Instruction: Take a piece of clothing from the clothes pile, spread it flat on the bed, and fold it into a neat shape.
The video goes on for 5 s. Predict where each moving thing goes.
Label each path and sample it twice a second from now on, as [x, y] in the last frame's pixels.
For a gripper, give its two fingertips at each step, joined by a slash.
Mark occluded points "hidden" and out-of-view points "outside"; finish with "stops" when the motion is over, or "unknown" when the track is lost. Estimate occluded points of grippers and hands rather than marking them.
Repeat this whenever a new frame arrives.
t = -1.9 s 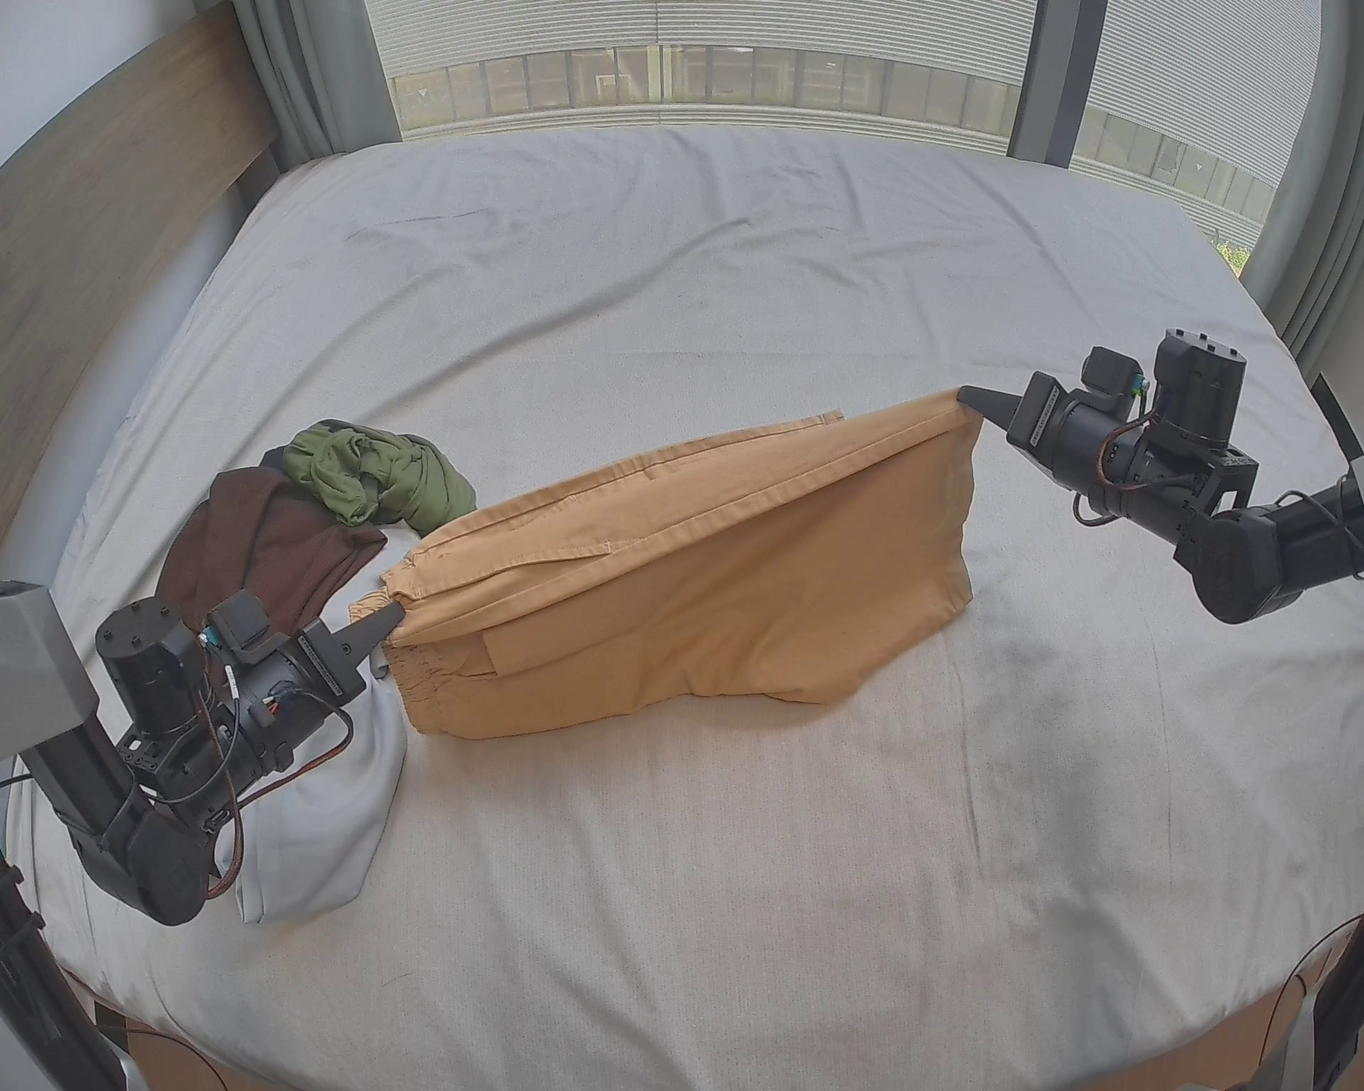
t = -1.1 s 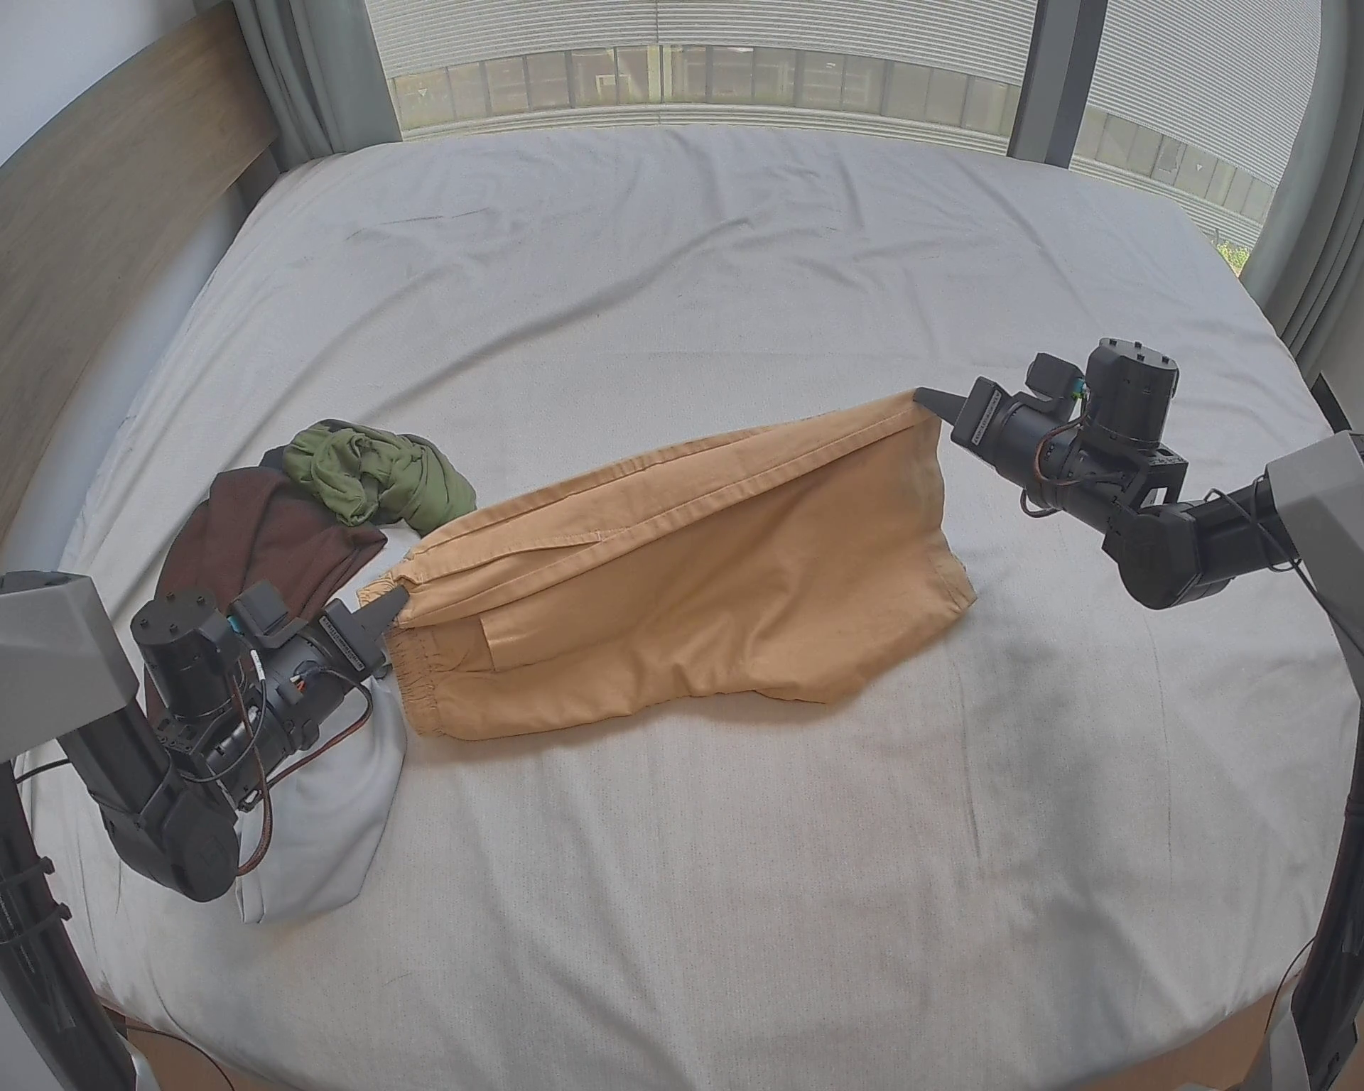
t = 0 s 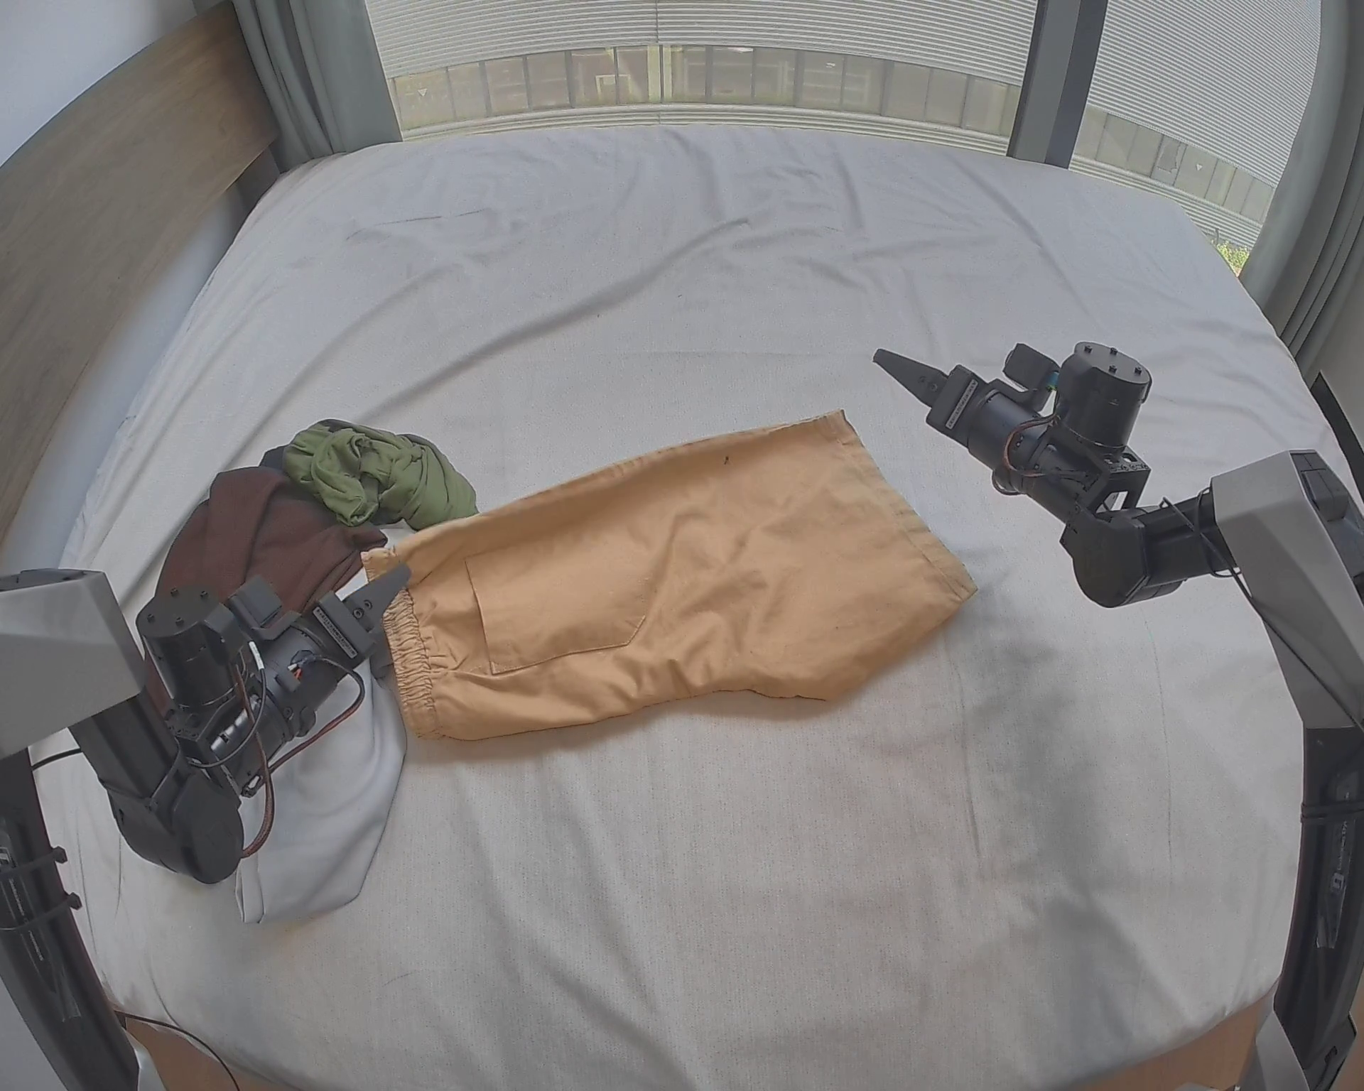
tan shorts: [674, 584] [674, 584] [674, 584] [674, 584] [674, 584] [674, 584] [674, 584] [675, 587] [680, 596] [695, 614] [748, 671]
robot's left gripper: [362, 601]/[403, 566] [334, 572]/[383, 523] [345, 592]/[400, 571] [349, 608]/[409, 598] [345, 606]/[405, 595] stops
robot's right gripper: [884, 349]/[932, 379] [910, 395]/[967, 433] [933, 514]/[991, 541] [907, 601]/[968, 621] [872, 625]/[934, 643] [810, 627]/[873, 642] [780, 594]/[843, 612] [788, 600]/[833, 613] [812, 622]/[817, 623] [834, 653]/[839, 653] [899, 721]/[905, 721]

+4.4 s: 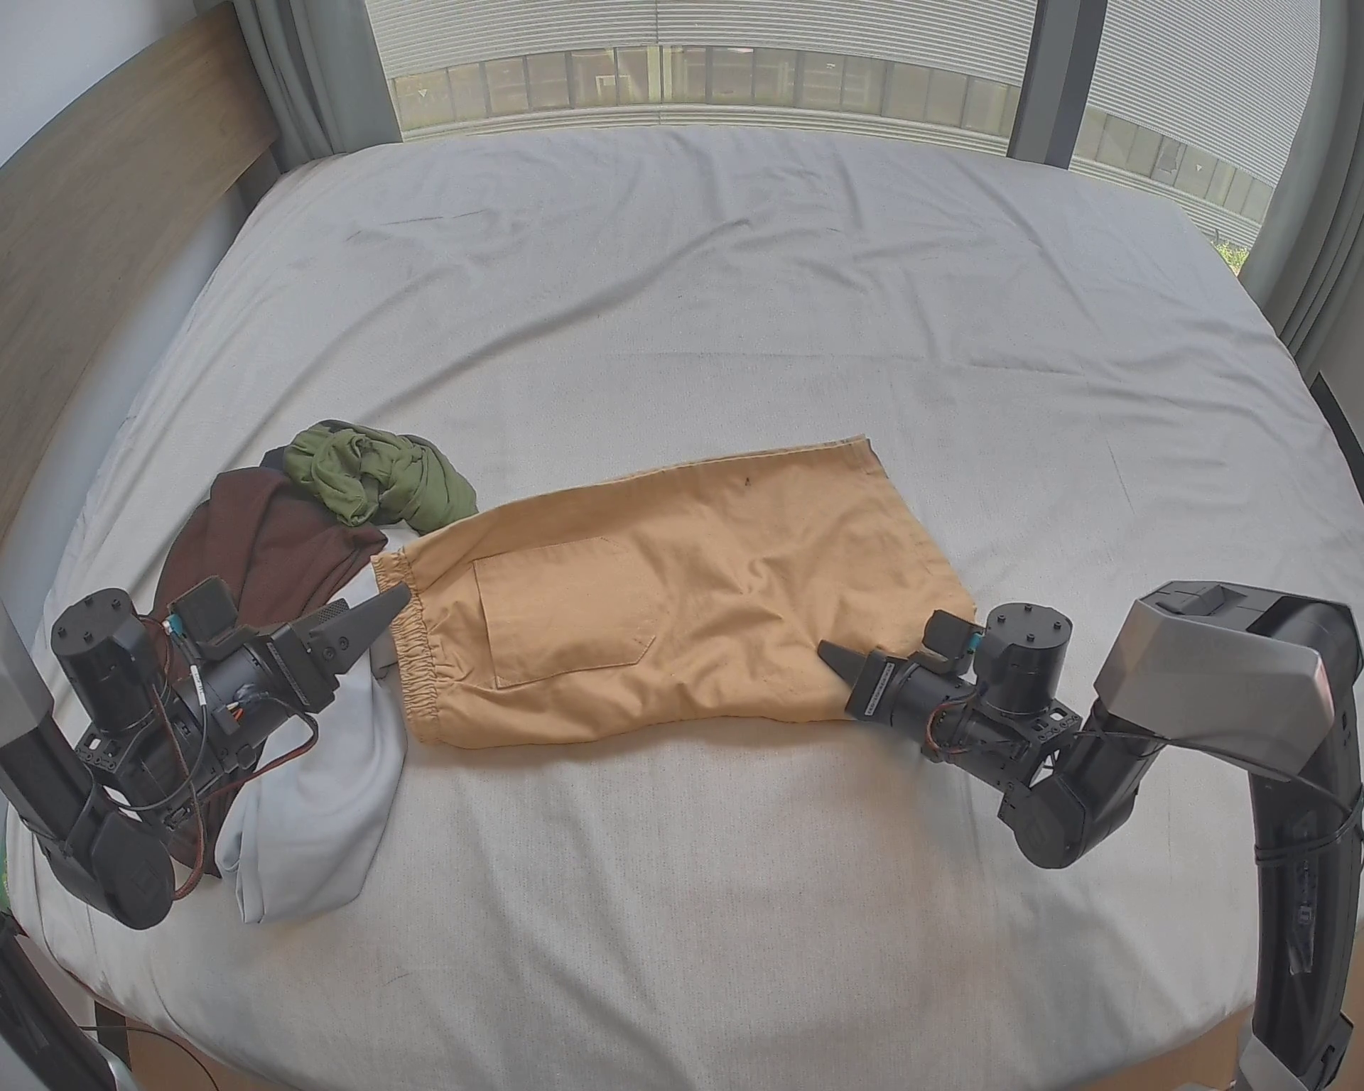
tan shorts: [684, 603] [737, 659] [782, 710] [784, 716] [784, 718] [784, 718] [784, 718] [784, 718] [784, 718] [784, 718] [766, 720]
robot's left gripper: [343, 603]/[402, 591] [343, 602]/[402, 589] [345, 604]/[405, 592] [360, 618]/[420, 609] [389, 655]/[452, 649] [408, 687]/[472, 683] [435, 741]/[501, 736] [477, 785]/[542, 770] [535, 793]/[593, 760] [554, 753]/[603, 702] [566, 744]/[579, 732]
robot's right gripper: [826, 644]/[831, 645] [885, 707]/[890, 708] [943, 767]/[949, 767] [888, 854]/[961, 841] [800, 925]/[872, 887] [773, 742]/[842, 717] [845, 627]/[908, 620] [858, 576]/[920, 575] [885, 554]/[942, 555] [883, 567]/[940, 566] [879, 578]/[937, 576]

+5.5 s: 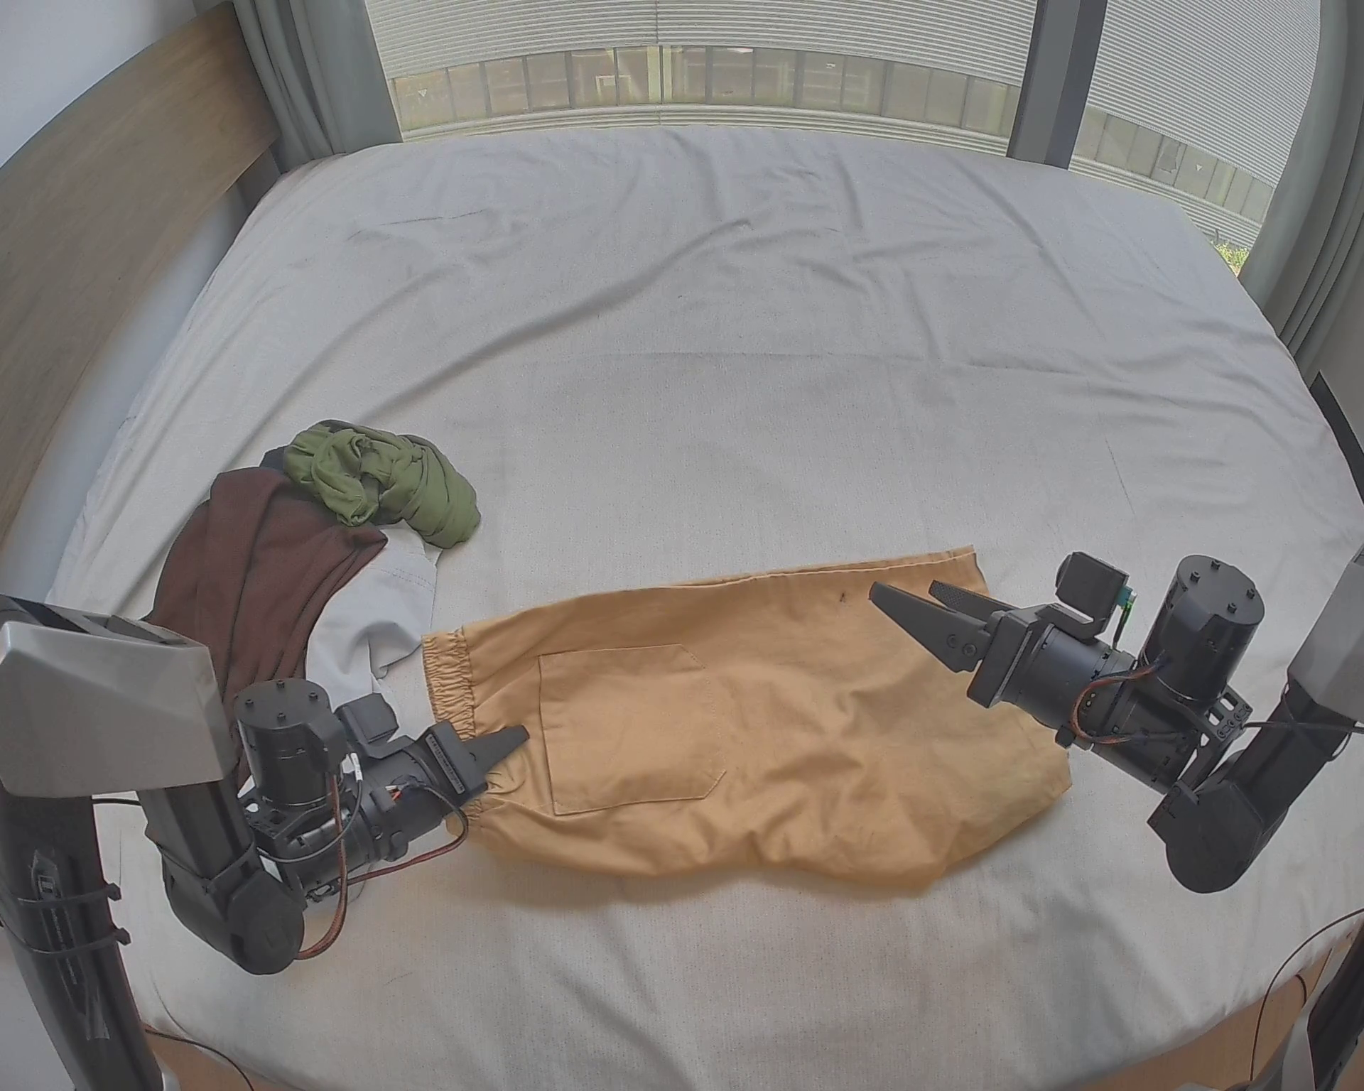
tan shorts: [748, 722] [680, 719] [637, 716] [684, 720] [720, 717] [755, 713] [776, 714] [779, 721] [788, 727] stops
robot's left gripper: [512, 736]/[518, 731] [427, 706]/[433, 701] [392, 702]/[397, 697] [501, 690]/[507, 686] [618, 662]/[624, 658] [725, 660]/[733, 657] [784, 664]/[792, 661] [800, 693]/[813, 689] [768, 683]/[840, 662] [687, 641]/[758, 613] [480, 546]/[530, 524]
robot's right gripper: [879, 582]/[938, 580] [875, 590]/[934, 588] [870, 599]/[929, 595] [871, 602]/[930, 598] [884, 590]/[942, 588] [915, 556]/[970, 559] [918, 553]/[974, 556] [920, 551]/[975, 555] [919, 553]/[975, 557] [918, 557]/[974, 561] [911, 585]/[969, 586]

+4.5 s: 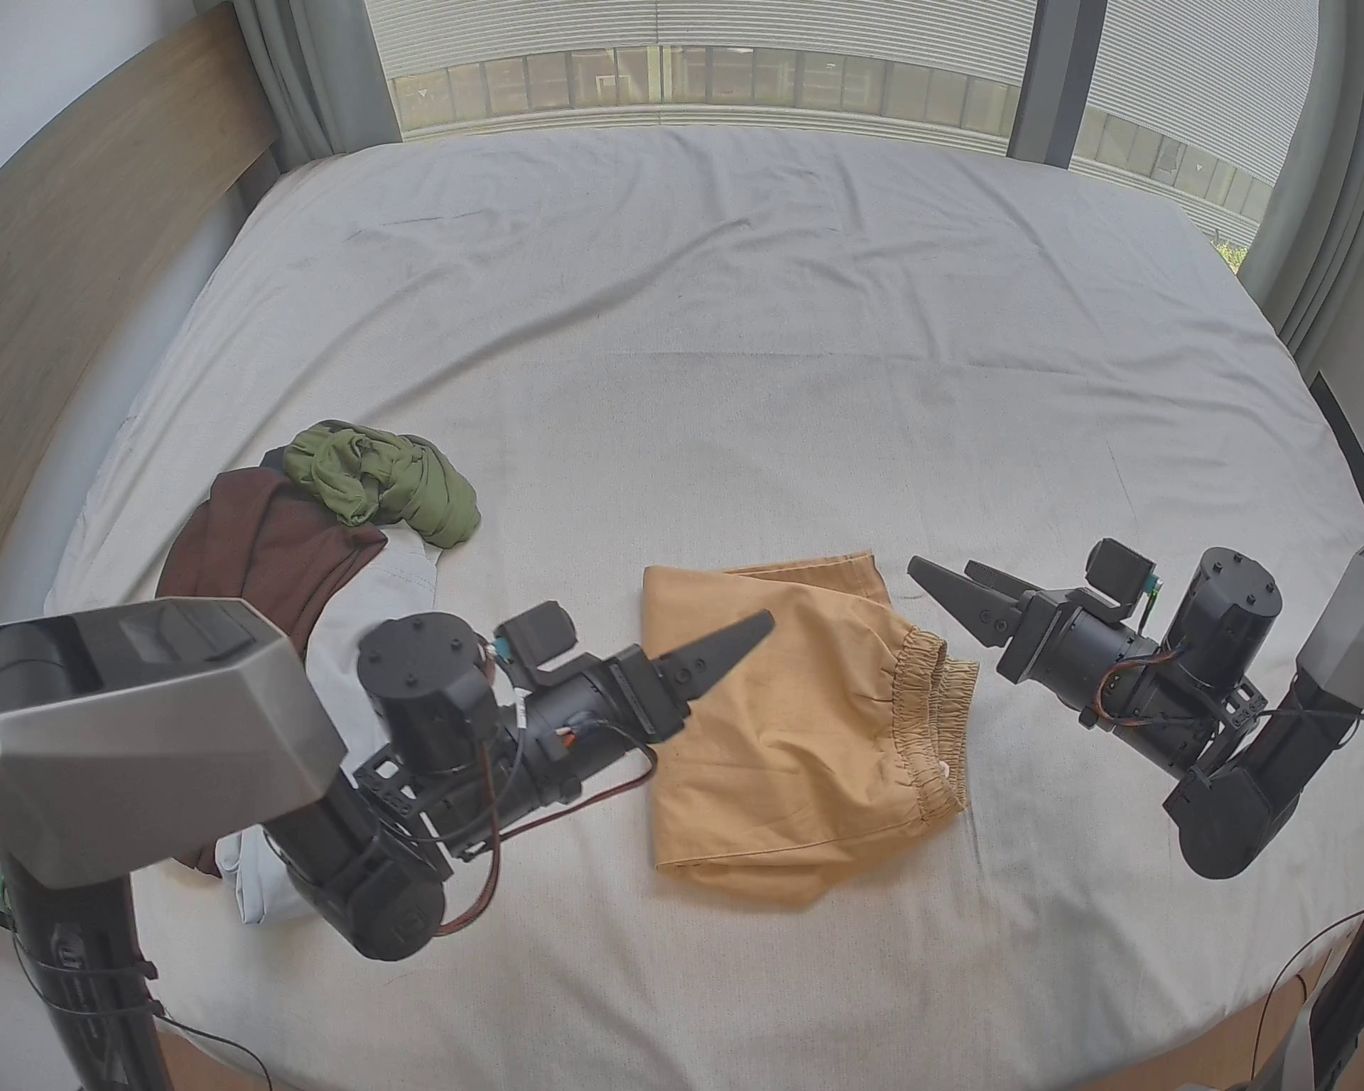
tan shorts: [793, 729] [793, 729] [793, 729] [793, 729] [793, 729] [793, 729] [793, 729] [791, 729] [786, 727] [779, 684] [772, 629]
robot's left gripper: [687, 641]/[758, 613] [480, 546]/[530, 524] [434, 627]/[499, 664] [441, 651]/[506, 688] [443, 659]/[509, 699] [444, 664]/[510, 705] [440, 669]/[509, 720] [441, 683]/[510, 735] [441, 687]/[510, 739] [428, 680]/[498, 731] [412, 668]/[486, 738]
robot's right gripper: [918, 557]/[974, 561] [911, 585]/[969, 586] [916, 691]/[980, 682] [913, 753]/[978, 744] [892, 779]/[957, 771] [859, 773]/[921, 777] [849, 769]/[910, 773] [872, 776]/[888, 777] [862, 771]/[878, 771] [836, 671]/[850, 672] [820, 560]/[832, 564]

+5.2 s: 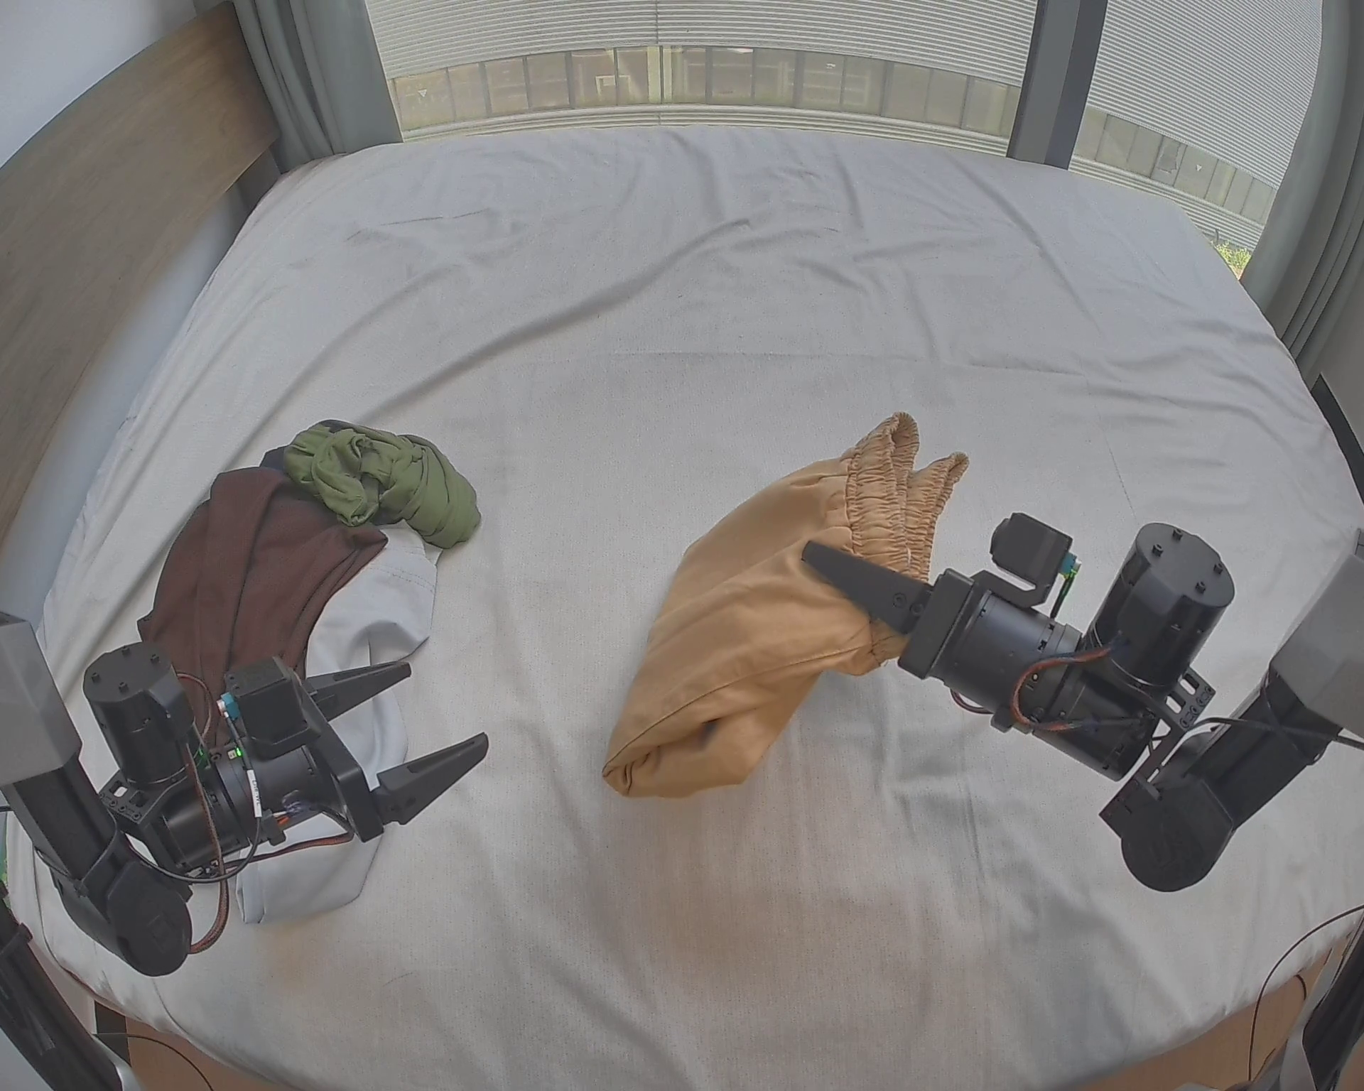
tan shorts: [769, 603] [751, 525] [733, 446] [706, 417] [691, 447] [699, 521] [711, 530] [722, 538] stops
robot's left gripper: [407, 668]/[481, 741] [406, 671]/[479, 743] [408, 675]/[480, 747] [409, 680]/[480, 753] [409, 688]/[480, 760] [405, 691]/[475, 764] [407, 695]/[476, 766] [405, 694]/[471, 758] [353, 636]/[403, 709] [287, 703]/[312, 832] [219, 900]/[249, 1056]
robot's right gripper: [811, 538]/[824, 543] [789, 426]/[802, 437] [772, 352]/[785, 365] [733, 330]/[746, 342] [705, 405]/[720, 413] [769, 532]/[784, 537] [789, 536]/[822, 546] [829, 549]/[891, 559] [995, 459]/[1053, 461] [1247, 533]/[1270, 503] [1351, 771]/outside

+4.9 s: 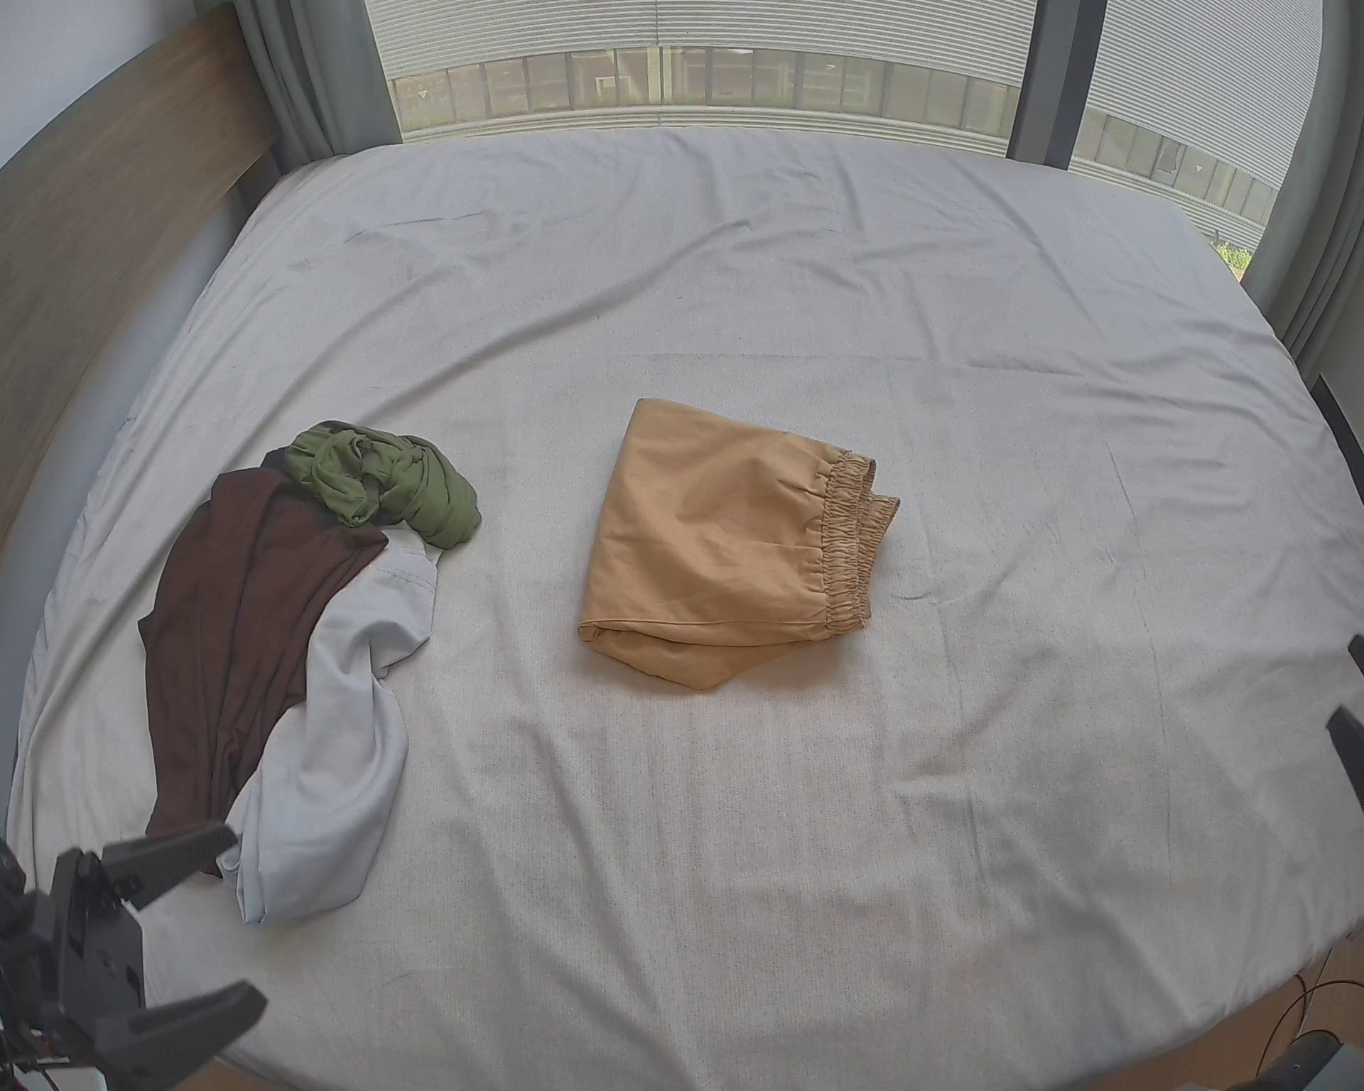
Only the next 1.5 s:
robot's left gripper: [220, 845]/[244, 1003] [136, 939]/outside [79, 911]/[162, 972] [50, 906]/[139, 952]
robot's right gripper: [1350, 715]/outside [1295, 906]/[1352, 843] [1297, 898]/outside [1290, 907]/[1360, 859]

